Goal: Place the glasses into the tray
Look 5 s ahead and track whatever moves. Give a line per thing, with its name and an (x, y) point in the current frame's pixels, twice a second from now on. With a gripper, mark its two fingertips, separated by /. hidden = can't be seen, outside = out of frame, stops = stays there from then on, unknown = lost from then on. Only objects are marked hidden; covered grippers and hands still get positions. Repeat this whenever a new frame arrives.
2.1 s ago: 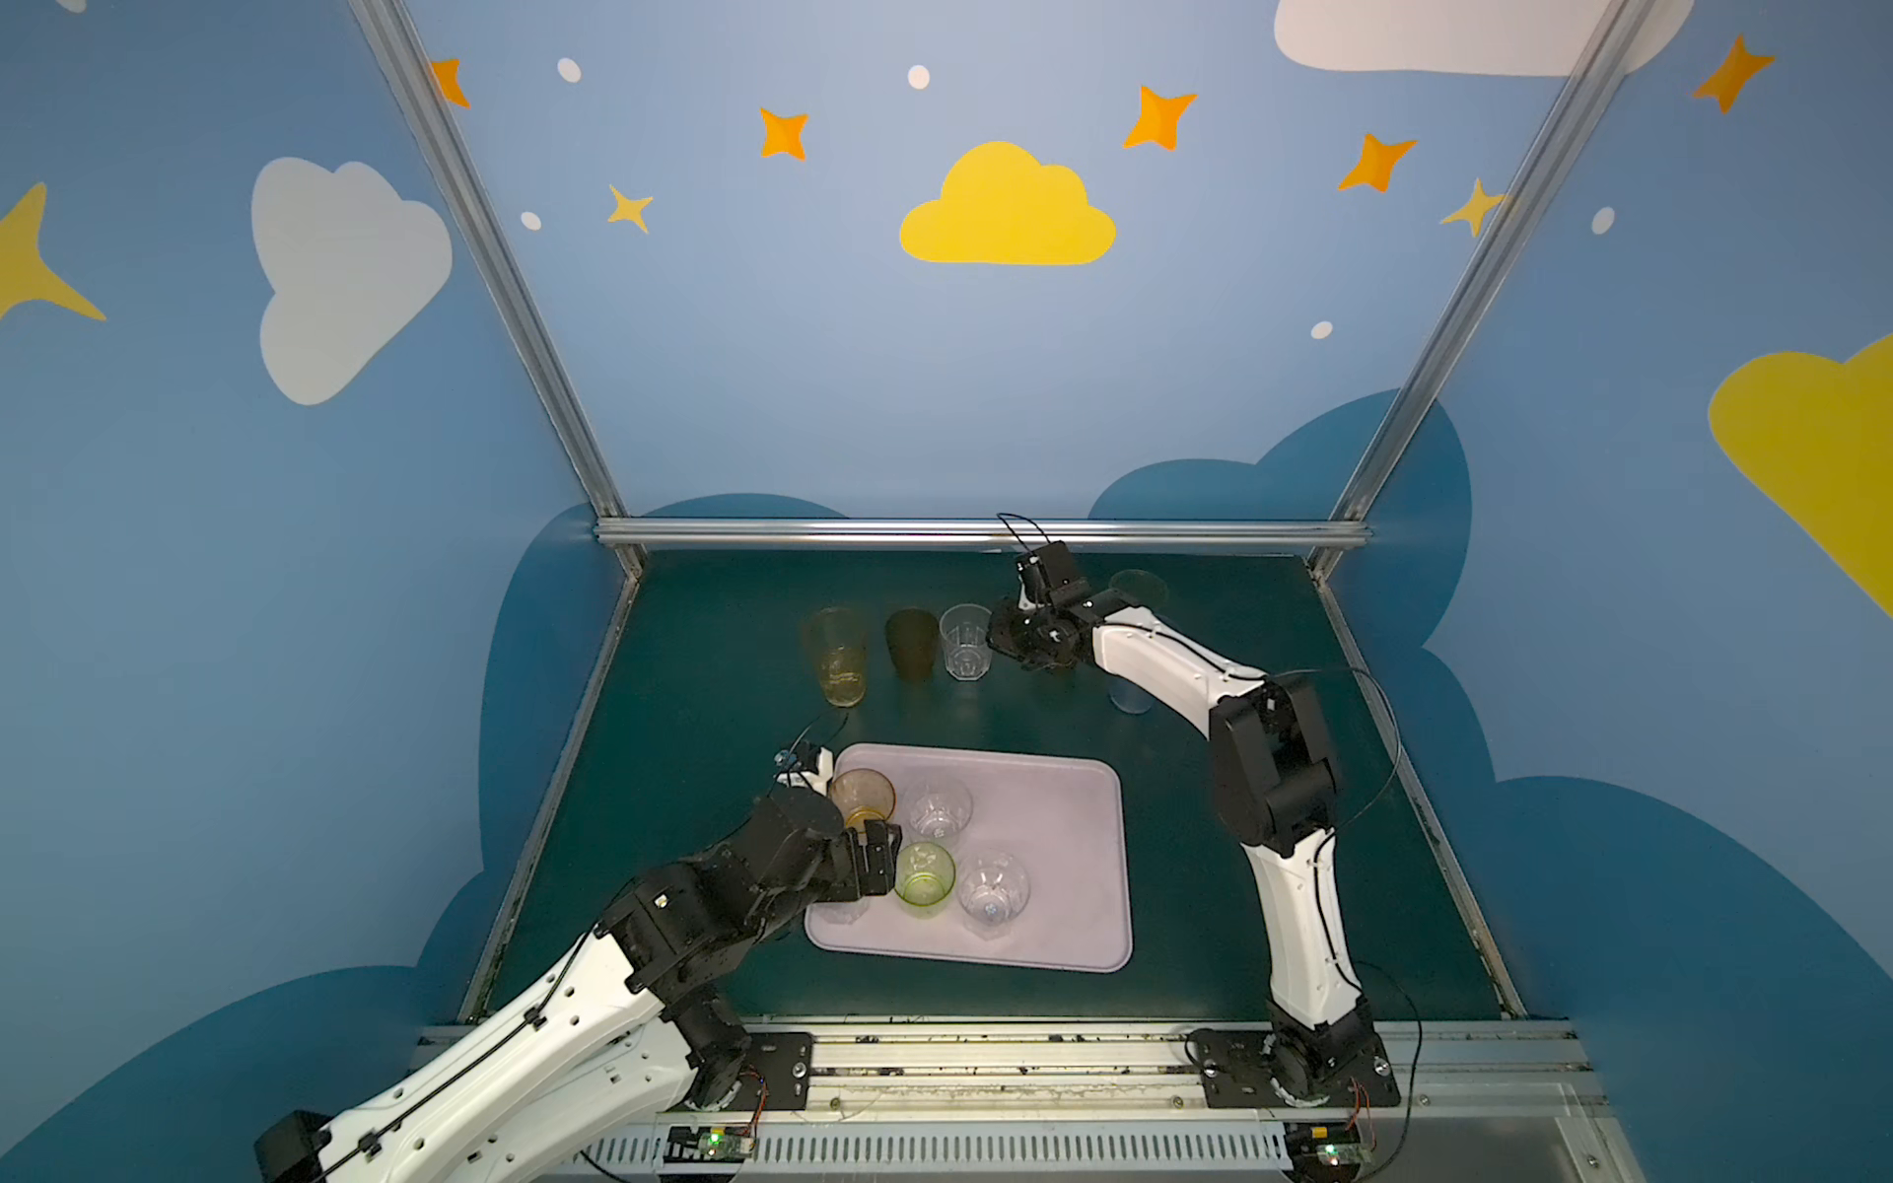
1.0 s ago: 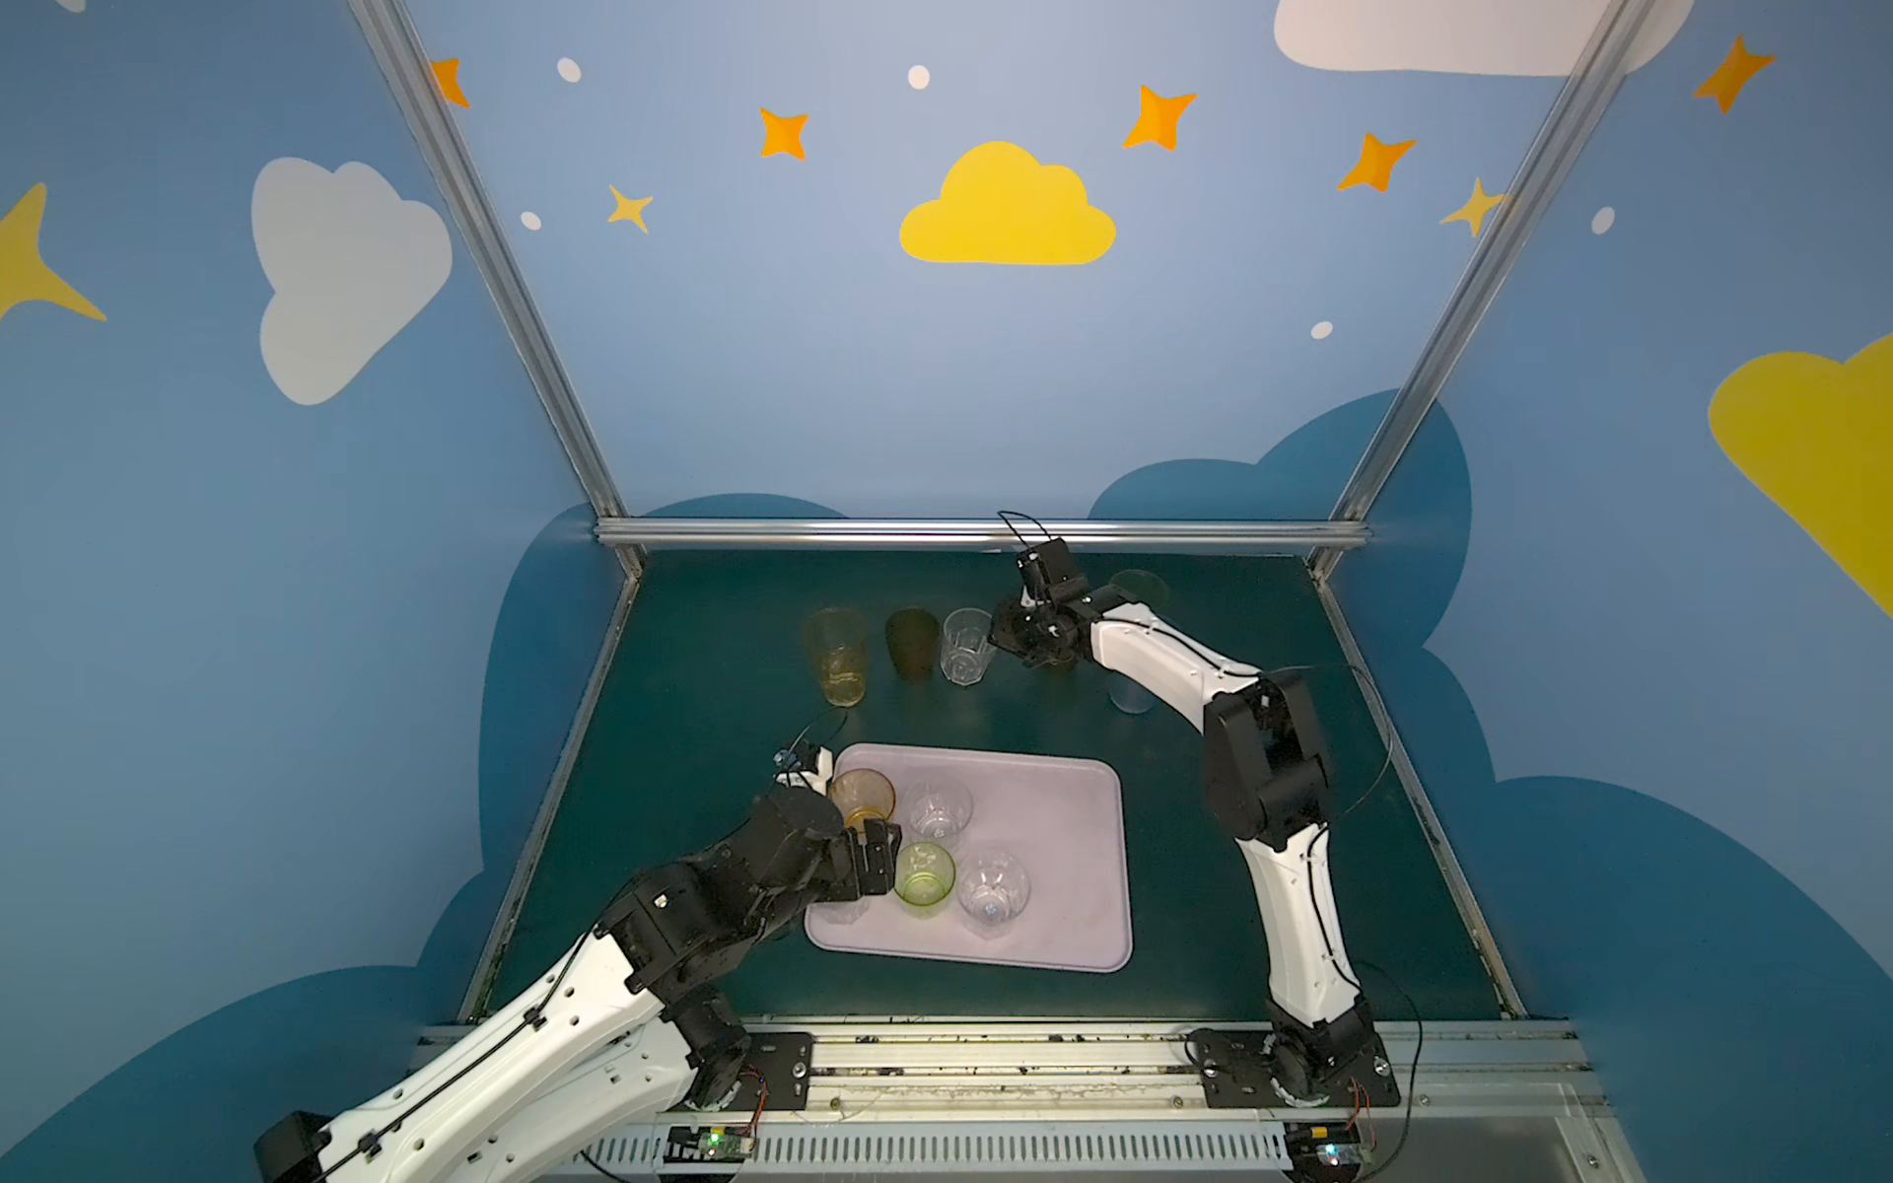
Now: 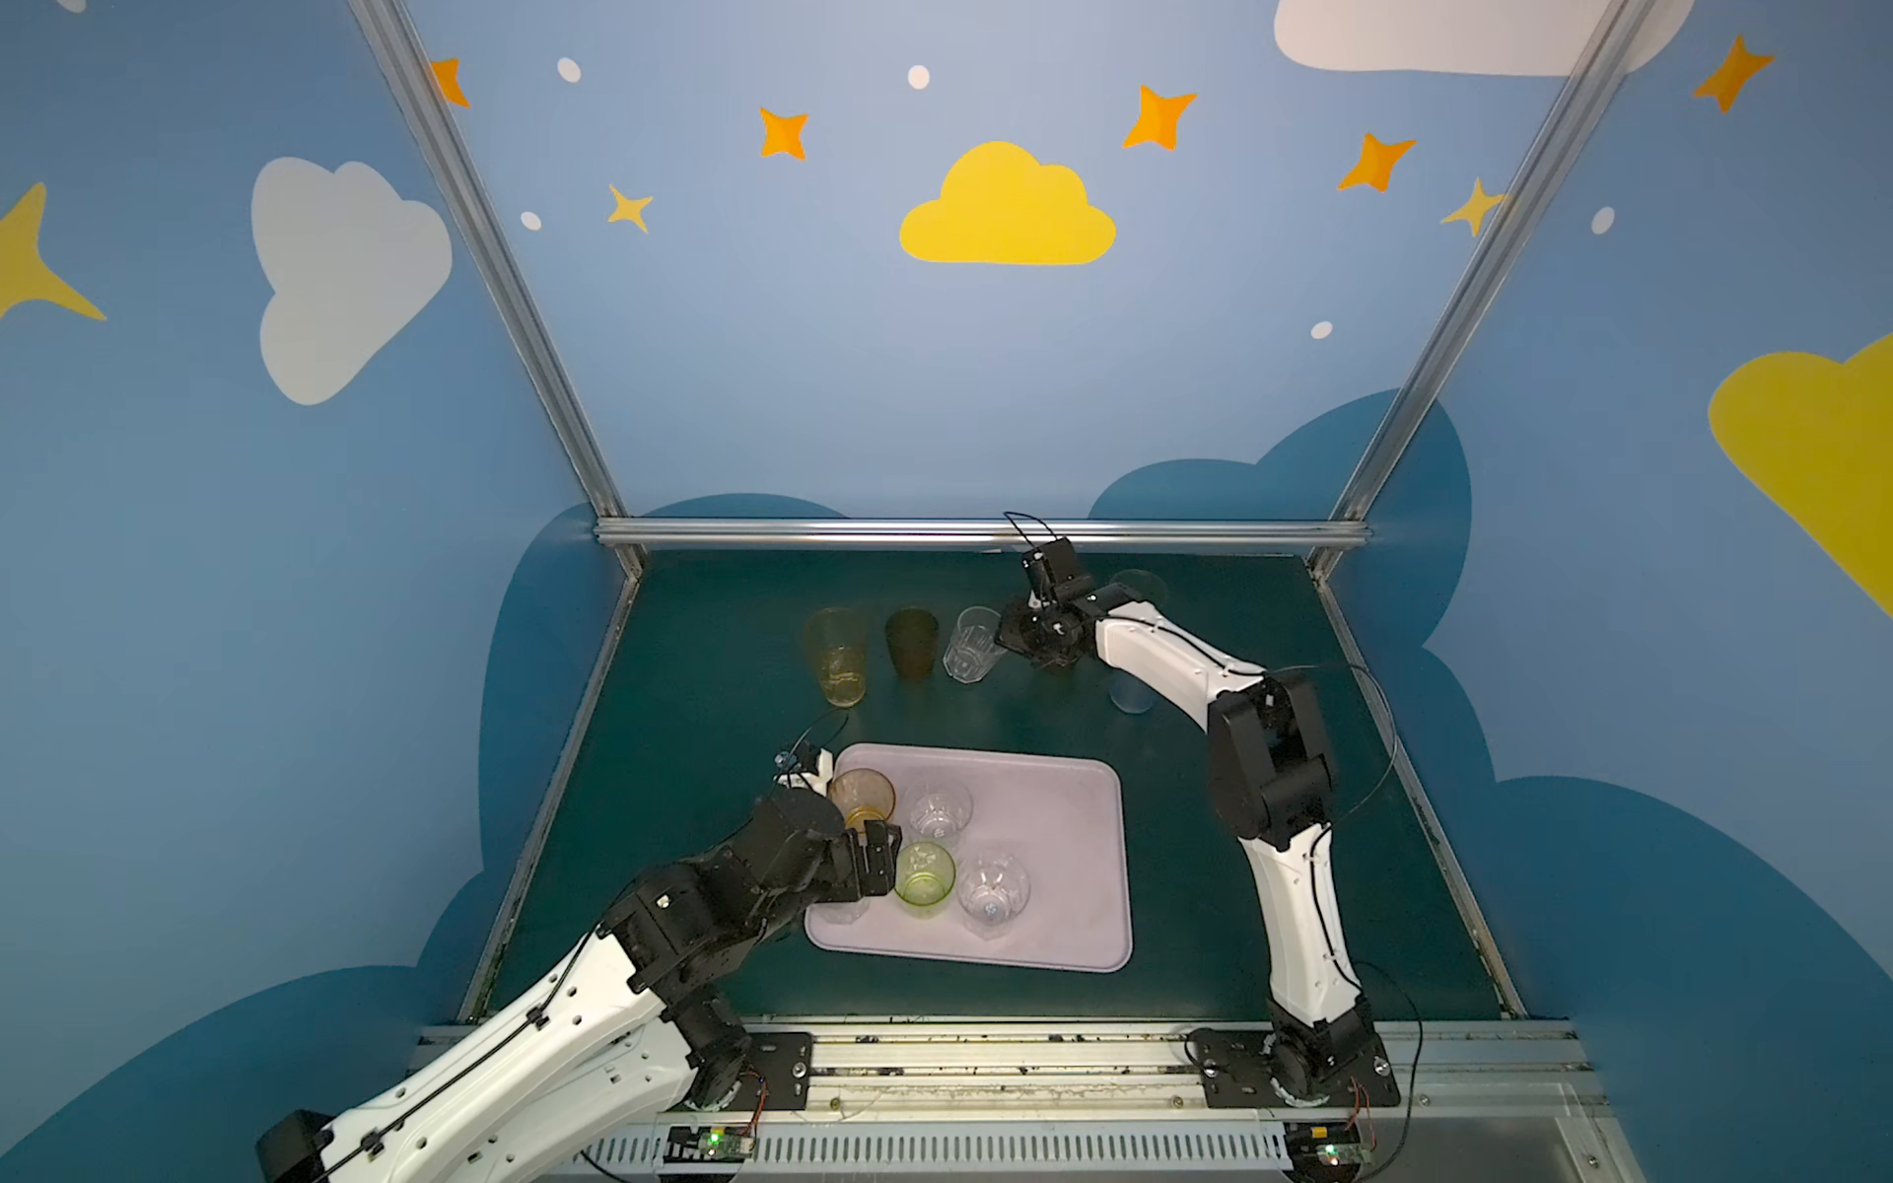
clear faceted glass: (970, 645) (972, 650) (973, 655) (995, 673) (1027, 700) (1059, 728) (1060, 763) (1062, 799) (1038, 814) (1012, 819) (1000, 816)
robot's left gripper: (820, 840)/(898, 837) (820, 840)/(898, 836) (825, 840)/(901, 837) (820, 838)/(895, 834) (818, 842)/(892, 837) (826, 836)/(899, 832) (836, 826)/(909, 822) (846, 824)/(919, 820) stops
robot's right gripper: (1003, 638)/(1004, 638) (1005, 649)/(1006, 649) (1006, 650)/(1007, 651) (1017, 655)/(1019, 655) (1050, 684)/(1052, 684) (1098, 725)/(1100, 725) (1117, 780)/(1118, 780) (1101, 794)/(1103, 795) (1071, 806)/(1073, 806) (1048, 808)/(1050, 808) (1037, 806)/(1039, 806)

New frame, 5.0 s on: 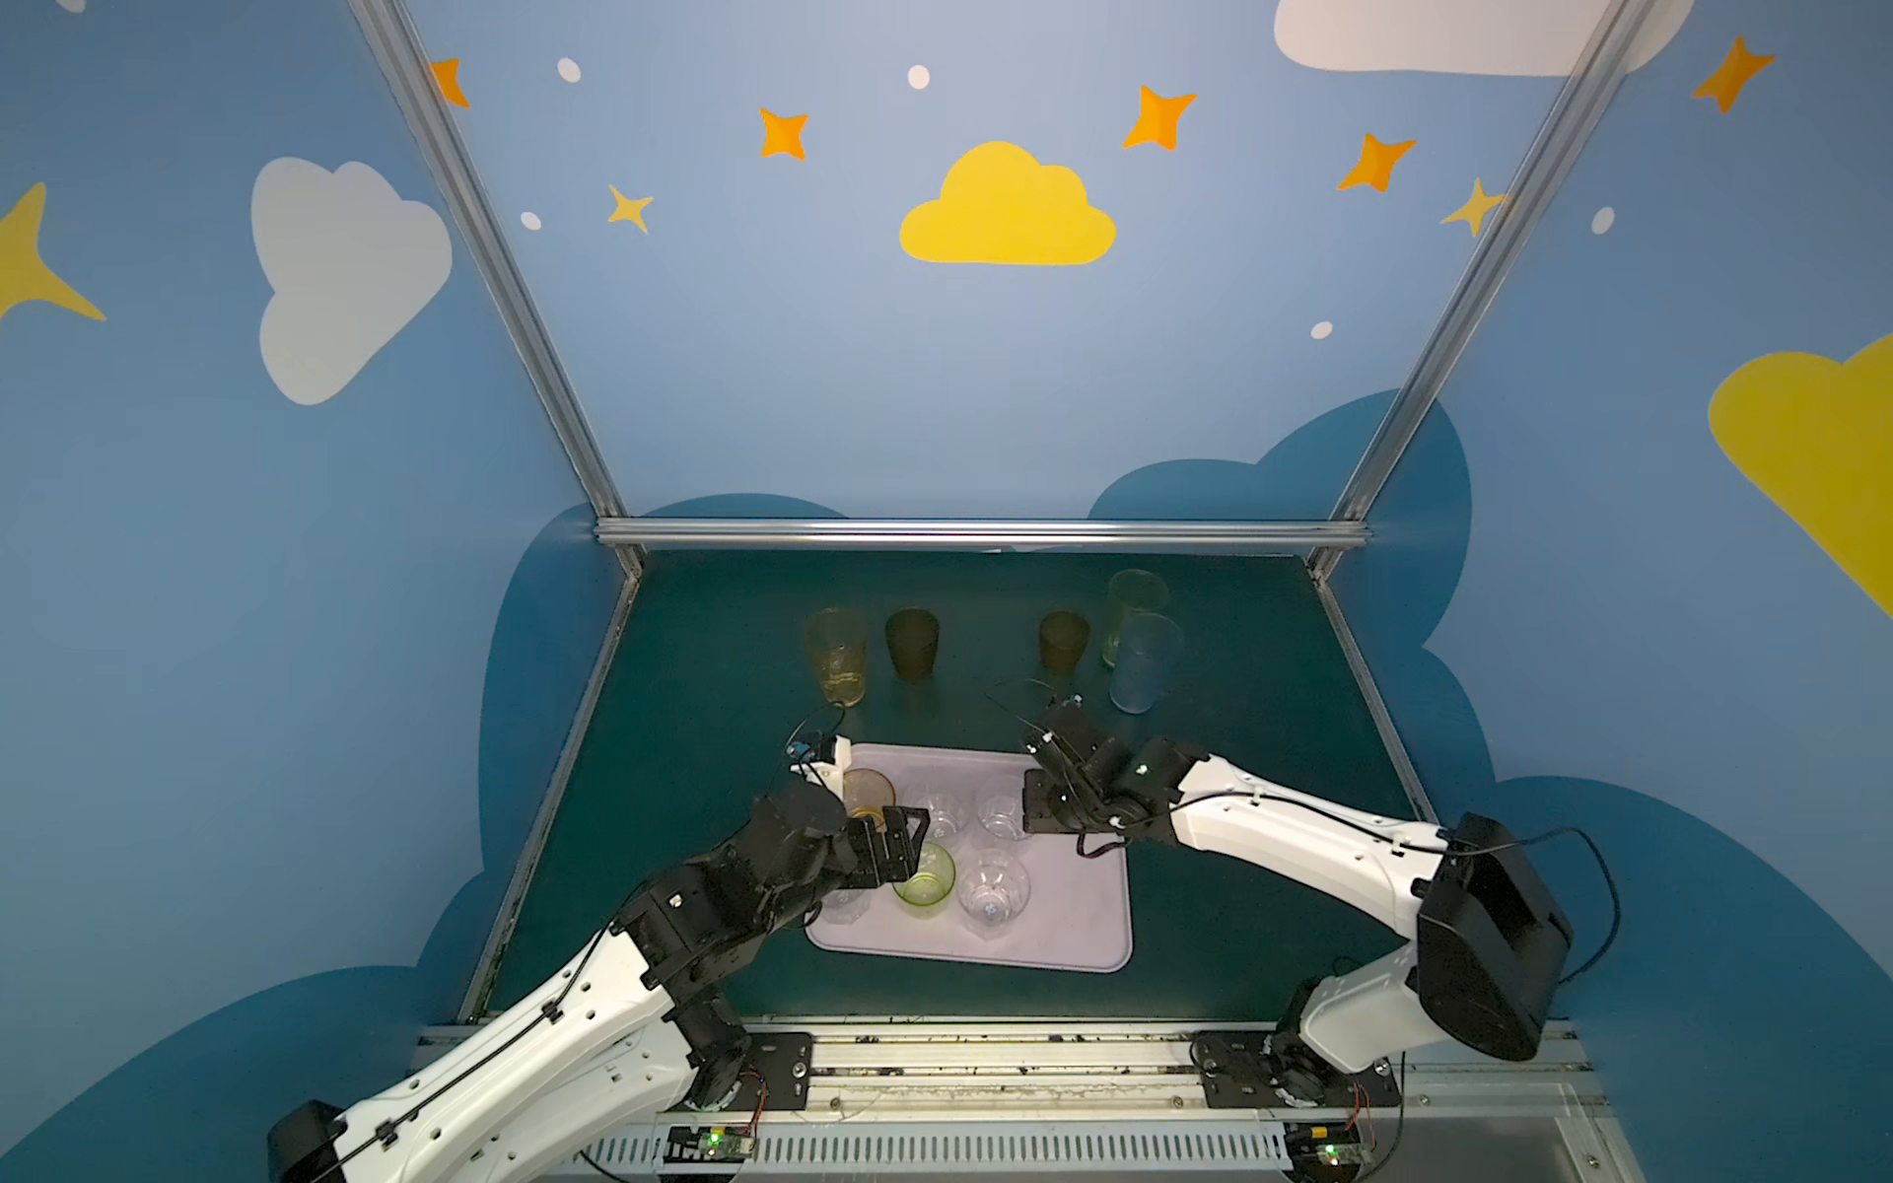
robot's left gripper: (854, 822)/(926, 819) (853, 821)/(925, 818) (858, 805)/(932, 805) (871, 733)/(946, 727) (878, 687)/(952, 679) (897, 650)/(969, 642) (902, 632)/(971, 626) (908, 631)/(969, 630) (923, 626)/(964, 627) stops
robot's right gripper: (1037, 806)/(1039, 806) (1022, 808)/(1048, 809) (1029, 785)/(1092, 789) (1053, 815)/(1111, 817) (1057, 811)/(1112, 814) (1084, 820)/(1138, 822) (1094, 825)/(1147, 828) stops

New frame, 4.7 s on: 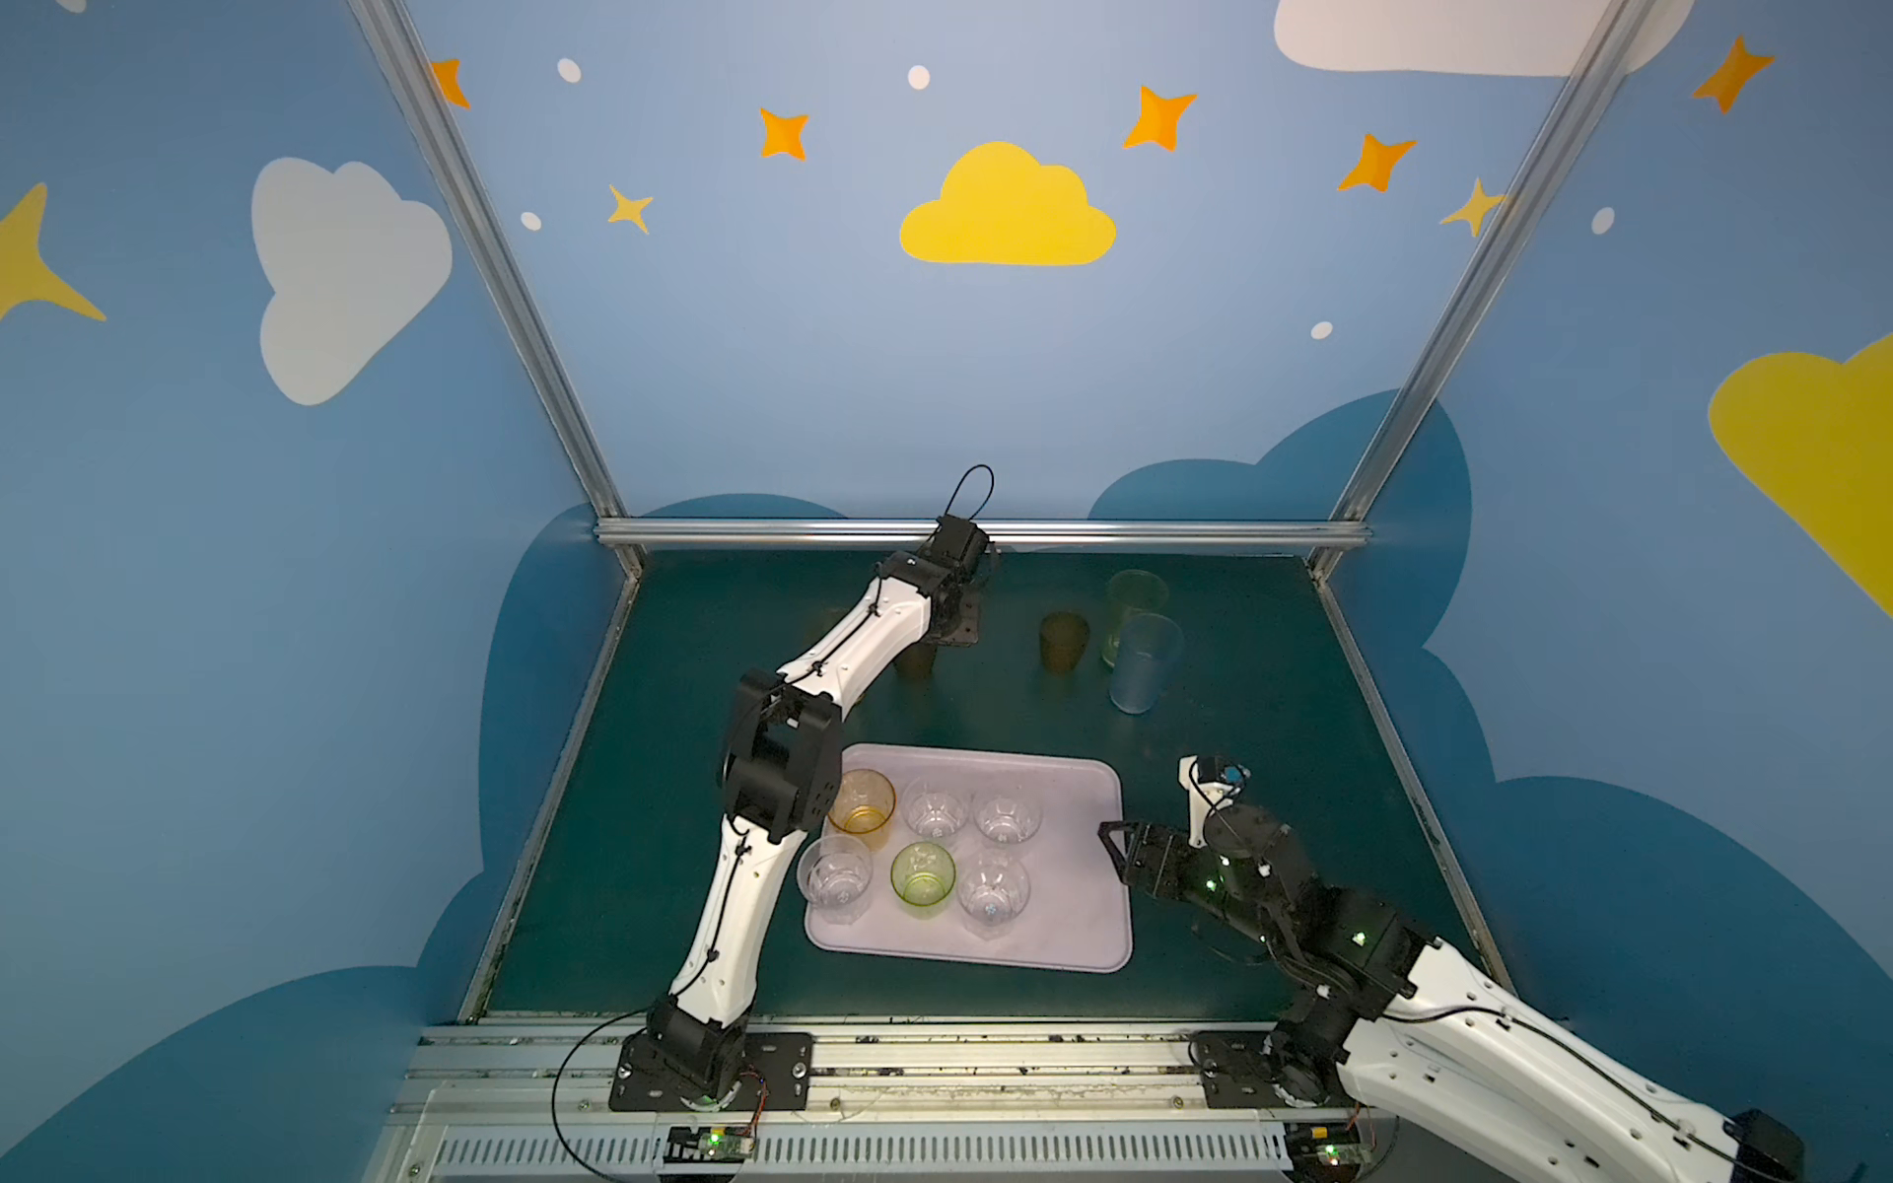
brown glass: (911, 645) (914, 645) (919, 638) (920, 636) (925, 653) (933, 687) hidden hidden hidden hidden hidden
robot's left gripper: (931, 625)/(956, 627) (929, 624)/(942, 625) (935, 628)/(938, 629) (940, 631)/(941, 631) (942, 647)/(943, 647) (961, 683)/(962, 683) (976, 722)/(978, 723) (1001, 772)/(1003, 773) (1061, 840)/(1062, 841) (1082, 874)/(1084, 875) (1087, 893)/(1088, 894)
robot's right gripper: (1103, 828)/(1155, 838) (1103, 826)/(1156, 838) (1103, 826)/(1155, 839) (1104, 825)/(1156, 838) (1111, 821)/(1160, 837) (1121, 826)/(1169, 841) (1127, 829)/(1174, 842) (1146, 838)/(1188, 857) (1157, 851)/(1197, 874) stops

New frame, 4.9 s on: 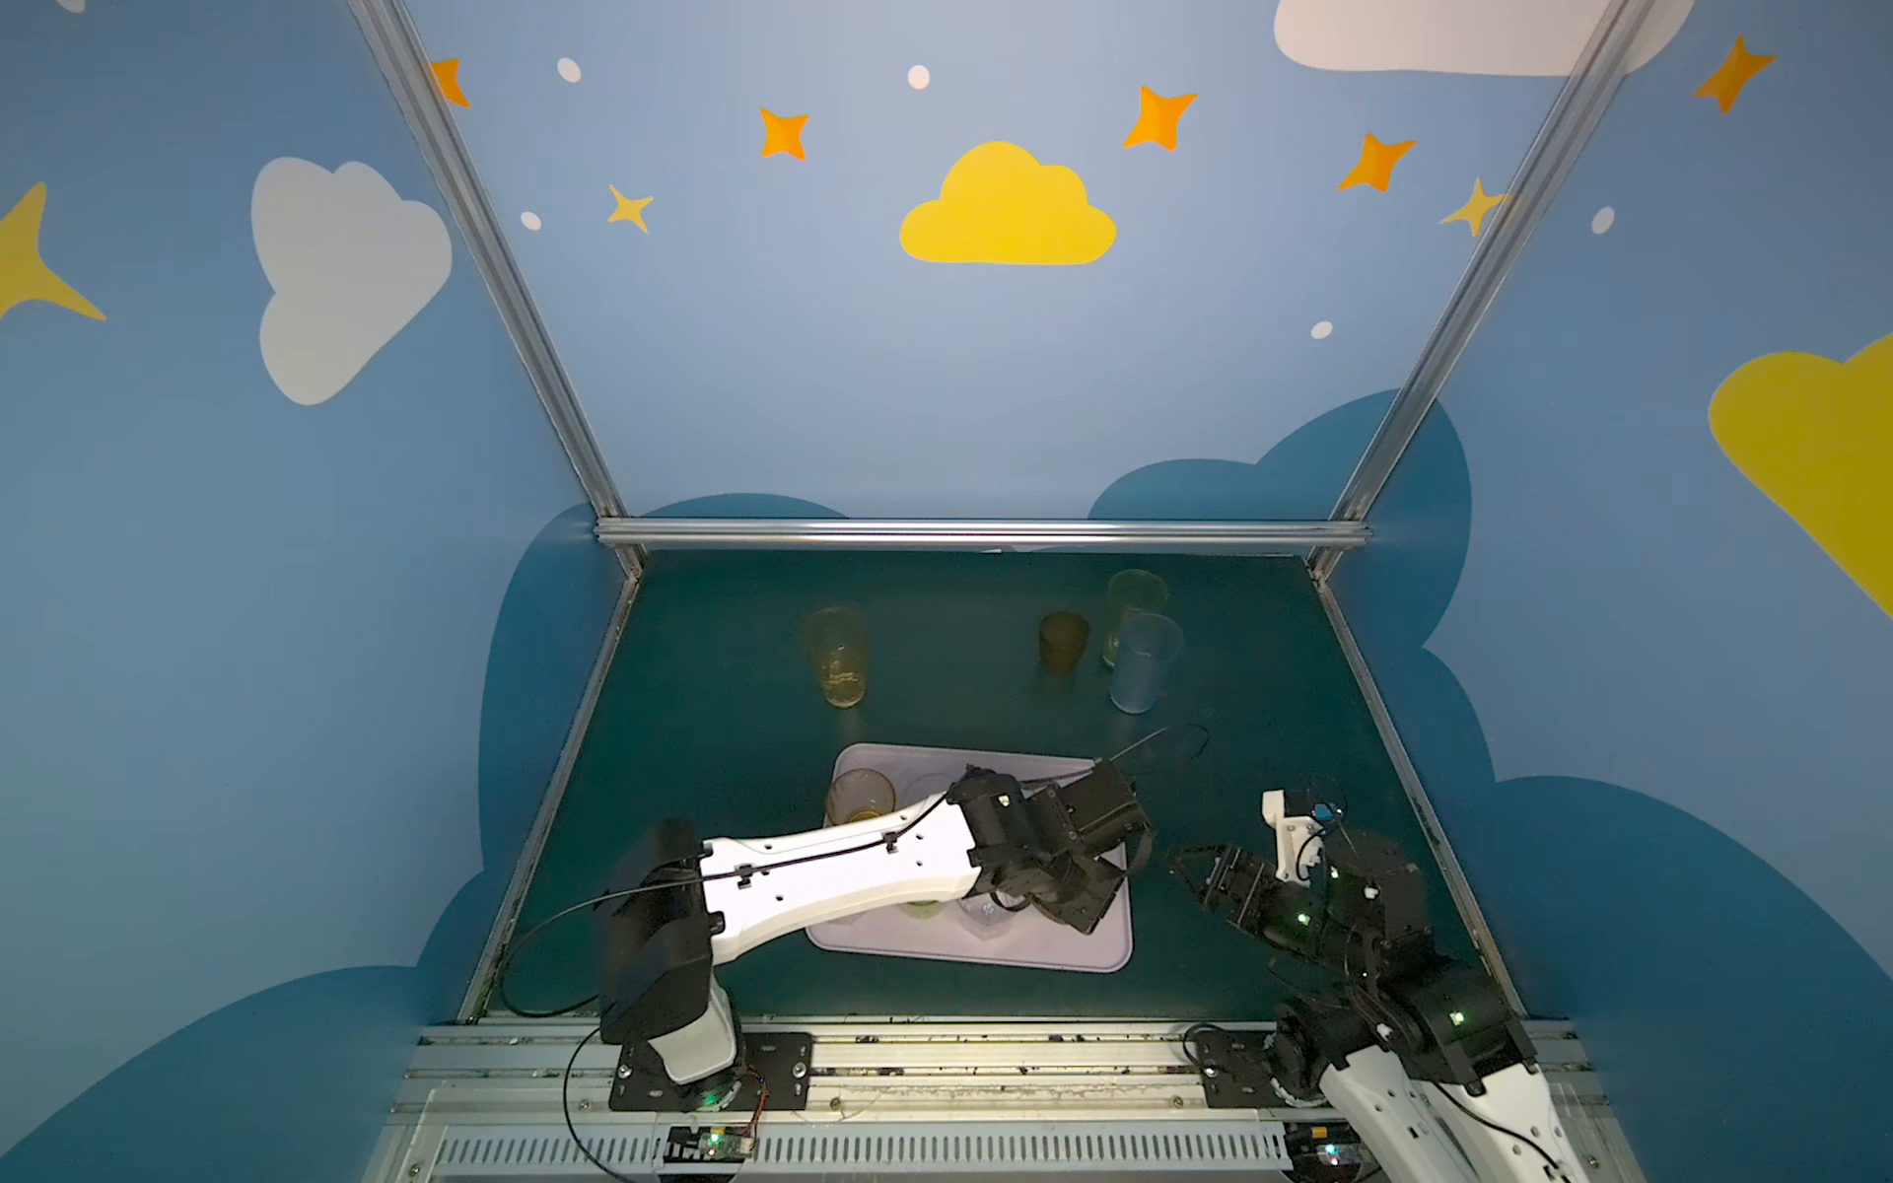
robot's left gripper: (1085, 891)/(1087, 892) (1095, 897)/(1096, 898) (1097, 906)/(1101, 909) (1091, 907)/(1108, 919) (1085, 885)/(1130, 916) (1055, 813)/(1131, 866) (945, 772)/(1024, 801) (867, 779)/(946, 791) (849, 789)/(927, 794) (846, 796)/(922, 802) (857, 802)/(931, 810)
robot's right gripper: (1168, 855)/(1208, 879) (1175, 859)/(1216, 884) (1181, 864)/(1223, 890) (1181, 863)/(1223, 891) (1181, 863)/(1223, 891) (1179, 864)/(1222, 893) (1168, 828)/(1214, 859) (1101, 781)/(1154, 801) (1056, 730)/(1114, 743) (1009, 668)/(1066, 672) (1015, 632)/(1051, 634)

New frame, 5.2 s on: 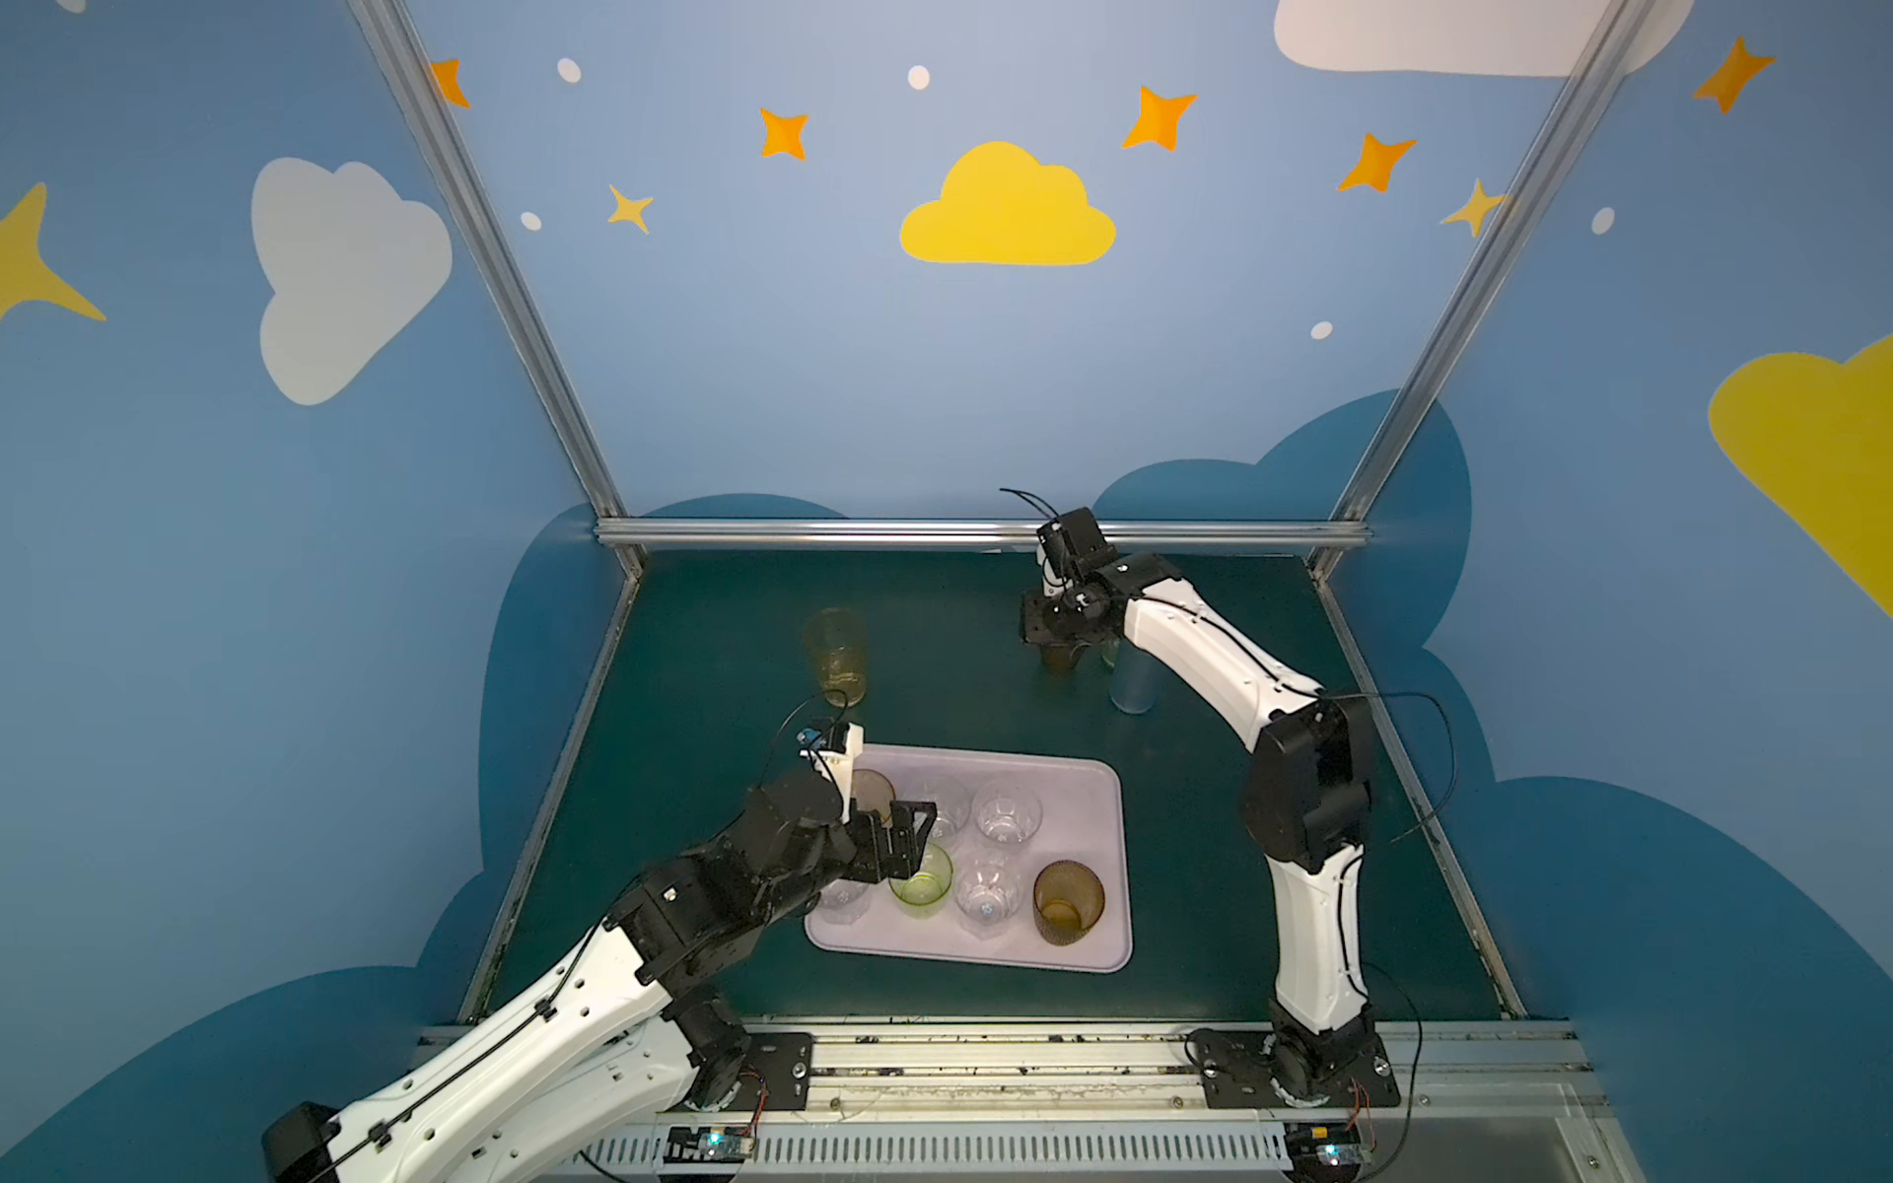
brown glass: (1062, 642) (1062, 642) (1062, 642) (1062, 642) (1062, 642) (1040, 653) (1029, 654) (1045, 673) (1097, 710) (1133, 762) (1122, 786)
robot's left gripper: (860, 804)/(933, 812) (864, 808)/(937, 816) (865, 809)/(938, 816) (867, 809)/(940, 816) (868, 810)/(942, 816) (861, 804)/(936, 810) (852, 805)/(926, 808) (843, 805)/(919, 807) (822, 803)/(899, 803) (827, 805)/(905, 802) (838, 796)/(915, 793)
robot's right gripper: (1021, 629)/(1049, 631) (1027, 628)/(1049, 627) (1029, 630)/(1047, 628) (1035, 634)/(1048, 633) (1036, 638)/(1039, 637) (1016, 647)/(1018, 647) (993, 649)/(996, 648) (1021, 672)/(1023, 672) (1071, 708)/(1073, 707) (1111, 752)/(1114, 752) (1105, 794)/(1107, 794)

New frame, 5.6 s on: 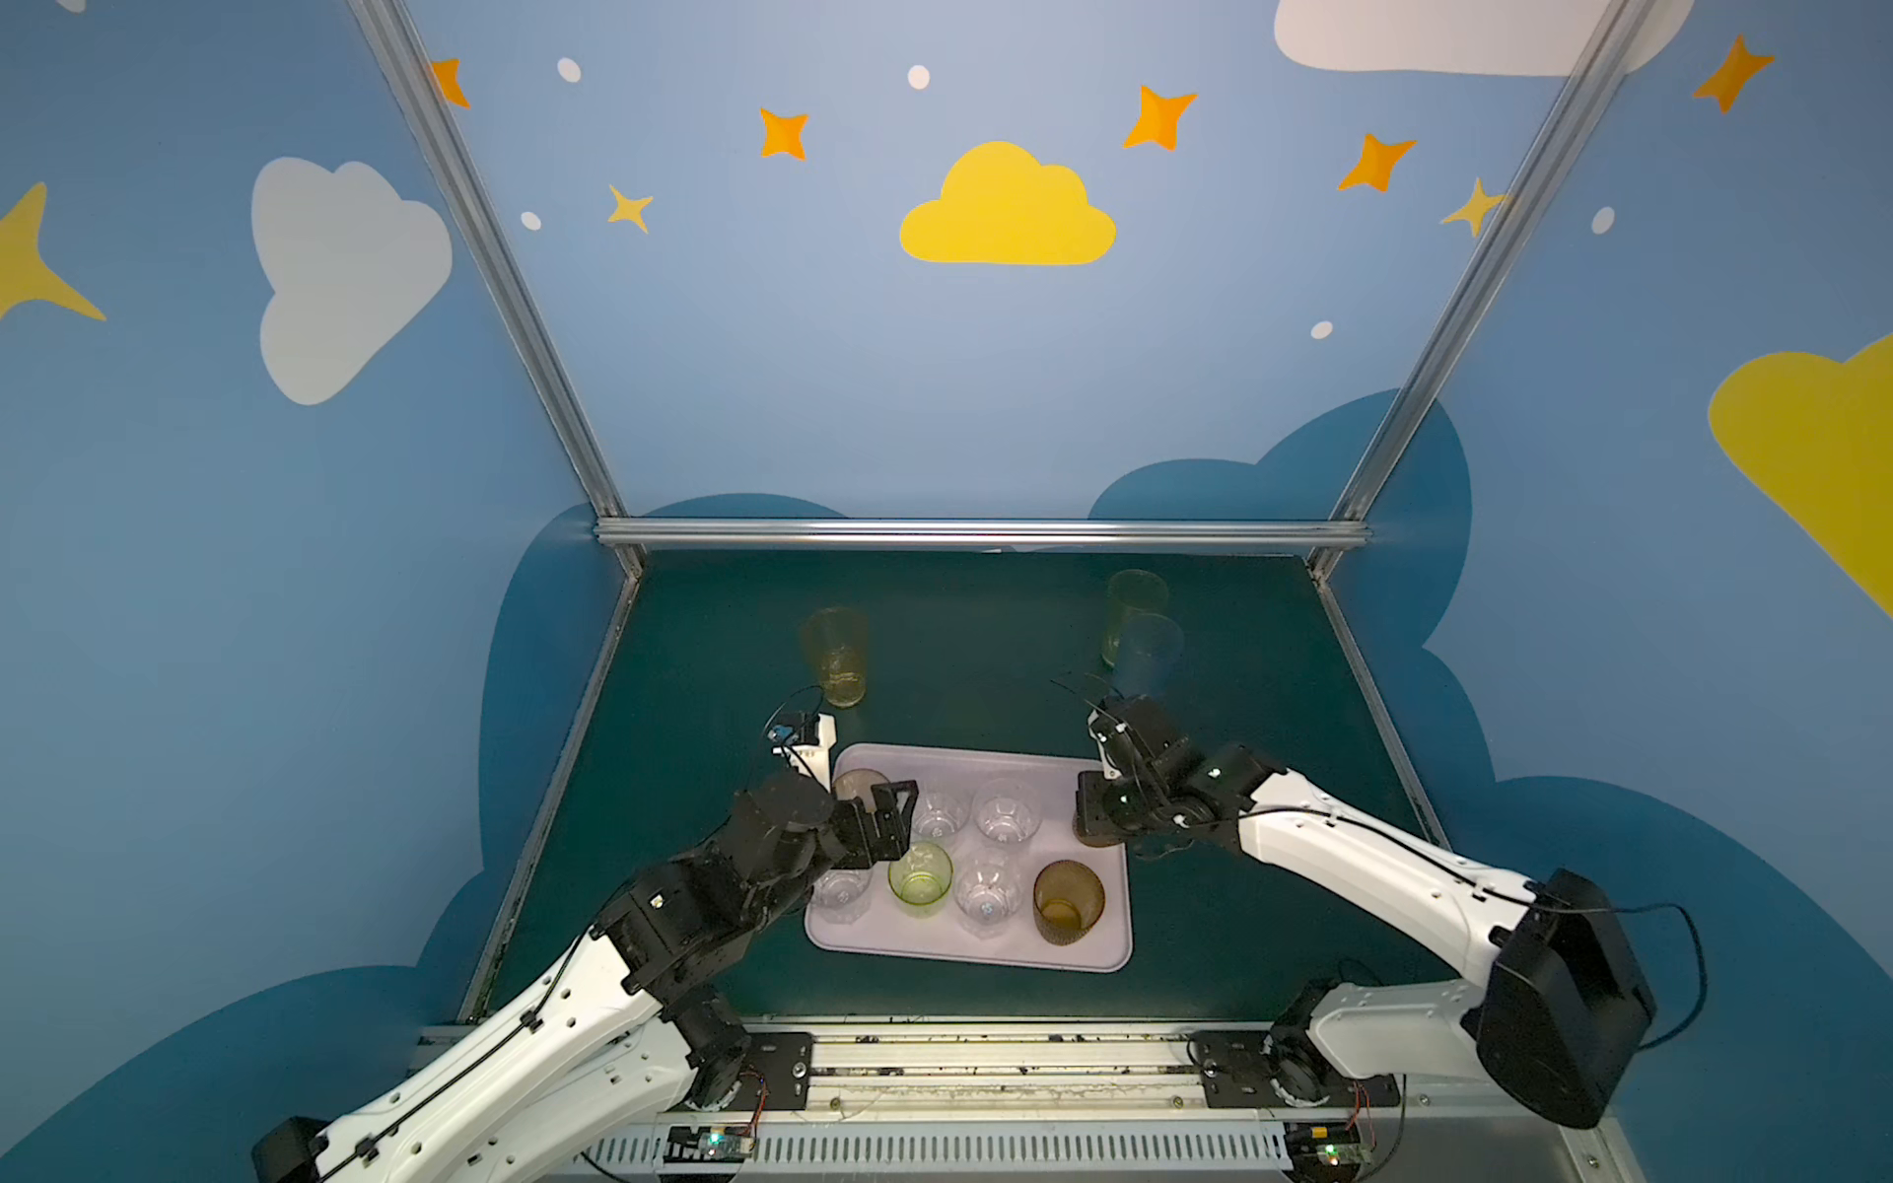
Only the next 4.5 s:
robot's left gripper: (840, 792)/(914, 790) (837, 789)/(913, 787) (833, 787)/(910, 785) (833, 787)/(910, 785) (828, 767)/(908, 761) (803, 681)/(877, 658) (835, 634)/(905, 615) (846, 621)/(916, 604) (855, 624)/(925, 610) (862, 617)/(930, 606)
robot's right gripper: (1081, 810)/(1083, 810) (1063, 821)/(1065, 821) (1052, 817)/(1058, 817) (1053, 821)/(1076, 820) (1068, 785)/(1126, 785) (1097, 720)/(1160, 721) (1101, 711)/(1163, 710) stops

